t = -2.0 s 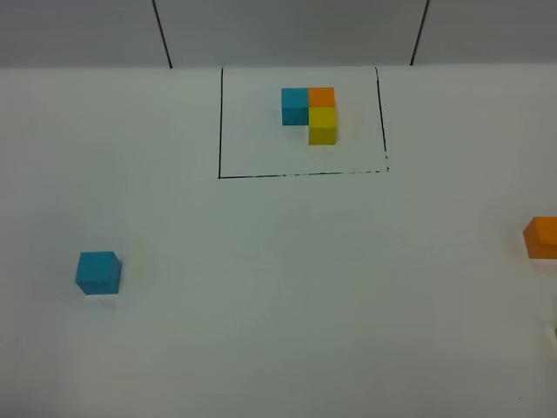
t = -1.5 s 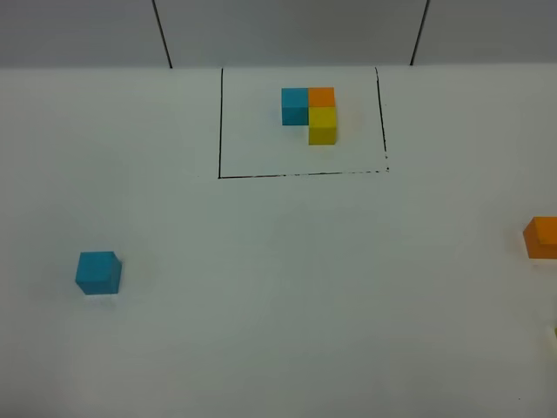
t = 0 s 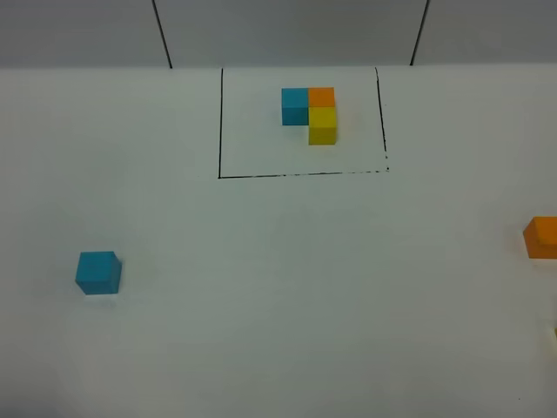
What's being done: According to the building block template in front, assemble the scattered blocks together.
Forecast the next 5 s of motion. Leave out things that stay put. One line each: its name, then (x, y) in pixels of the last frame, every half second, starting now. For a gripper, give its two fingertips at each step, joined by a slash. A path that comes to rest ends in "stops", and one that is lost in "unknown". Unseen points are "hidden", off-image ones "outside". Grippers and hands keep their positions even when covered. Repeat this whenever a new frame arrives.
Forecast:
blue cube: (98, 273) (98, 273) (98, 273) (98, 273) (98, 273) (110, 255) (132, 221) hidden (308, 181) (313, 188) (313, 193)
left gripper: outside outside outside outside (59, 280)/(131, 279) (81, 260)/(138, 263) (110, 222)/(153, 236) (196, 199)/(215, 219) (287, 179)/(289, 202) (312, 180)/(312, 204) (312, 185)/(311, 210)

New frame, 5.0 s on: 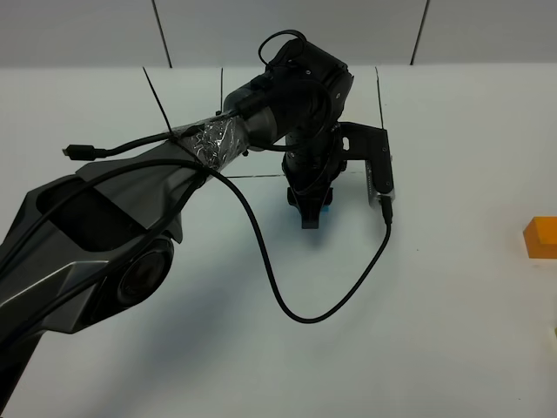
left gripper: (312, 185)/(312, 209) (311, 193)/(310, 218) (311, 185)/(309, 230) (248, 168)/(253, 213) (143, 147)/(162, 179) (59, 131)/(89, 151) outside outside outside outside outside

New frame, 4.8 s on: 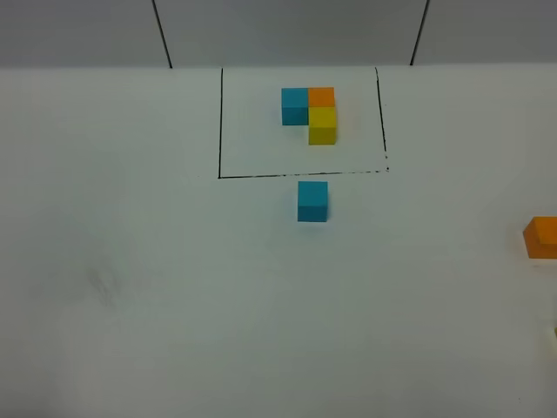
orange cube: (544, 238) (544, 238) (544, 238) (544, 238) (544, 238) (544, 238) (539, 234) (530, 229) (425, 195) (369, 203) (354, 203)
right gripper: outside outside outside (532, 236)/(555, 235) (526, 243)/(555, 242) (521, 249)/(555, 247) (517, 249)/(552, 241) (518, 244)/(545, 227) (426, 207)/(431, 186) (376, 215)/(374, 192) (360, 217)/(359, 194)

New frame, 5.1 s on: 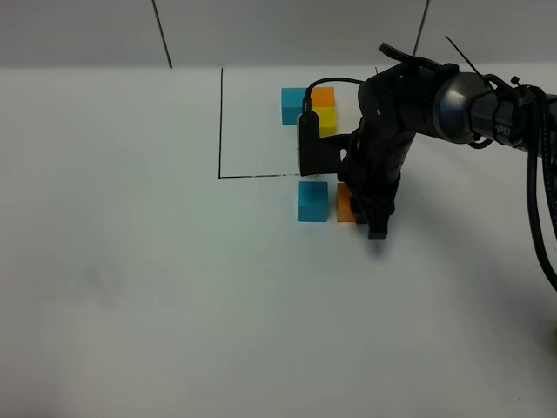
right gripper: (359, 216)/(357, 193) (356, 216)/(354, 193) (353, 215)/(351, 192) (351, 216)/(349, 193) (350, 218)/(348, 194) (350, 218)/(348, 194) (349, 219)/(347, 193) (349, 229)/(346, 184) (350, 226)/(347, 177) (408, 206)/(397, 170) (541, 253)/(544, 246)

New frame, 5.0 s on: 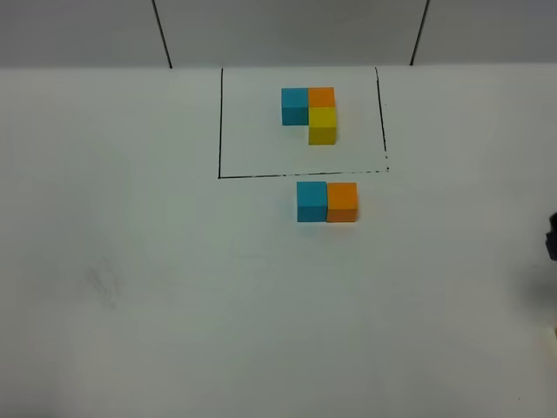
yellow cube: hidden hidden hidden (549, 298) (443, 266) (373, 247) (352, 238) (345, 233) (343, 230) stops
right gripper: (553, 258)/(555, 253) (555, 312)/(555, 309) (553, 345)/(555, 343) (542, 322)/(555, 310) (426, 281)/(458, 278) (354, 260)/(392, 259) (333, 252)/(371, 251) (326, 249)/(363, 246) (325, 247)/(362, 244) (326, 246)/(362, 242) (324, 242)/(367, 237)

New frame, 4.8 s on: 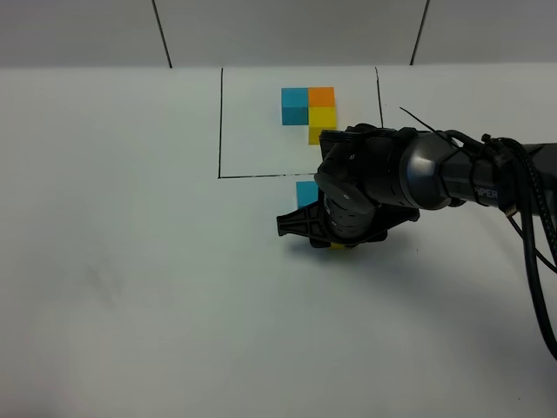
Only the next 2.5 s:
right gripper: (326, 246)/(362, 242) (321, 234)/(377, 227) (331, 222)/(403, 212) (491, 206)/(555, 202) outside outside

